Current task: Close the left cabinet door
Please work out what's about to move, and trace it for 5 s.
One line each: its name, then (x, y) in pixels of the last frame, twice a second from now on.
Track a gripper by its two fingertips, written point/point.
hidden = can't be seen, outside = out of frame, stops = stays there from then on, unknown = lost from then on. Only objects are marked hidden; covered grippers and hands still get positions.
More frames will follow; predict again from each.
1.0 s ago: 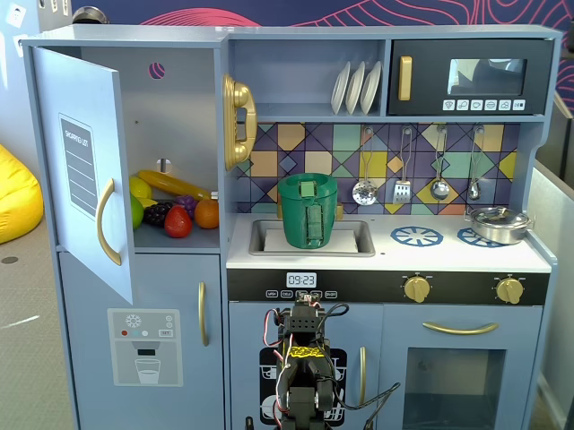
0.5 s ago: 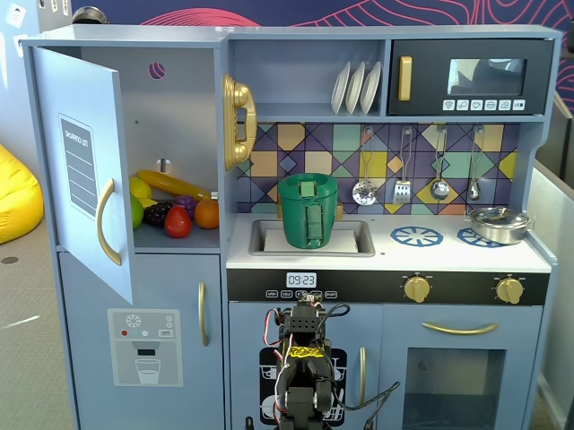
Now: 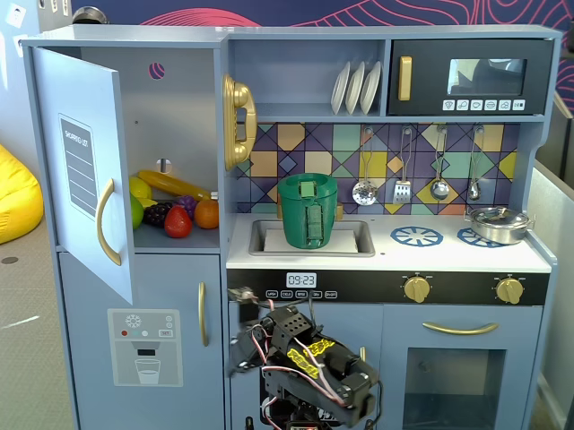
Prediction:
blue cabinet door with shopping list: (84, 167) (84, 167) (84, 167) (84, 167) (100, 162) (114, 157) (125, 152) (130, 147) stops
gripper: (247, 383)/(247, 383) (152, 352)/(152, 352) (101, 337)/(101, 337) (65, 322)/(65, 323) (81, 296)/(81, 296) (120, 269)/(120, 270) (171, 254)/(171, 254) (191, 241)/(191, 242) (192, 237)/(192, 237) (226, 266)/(226, 266) (275, 309)/(274, 309)

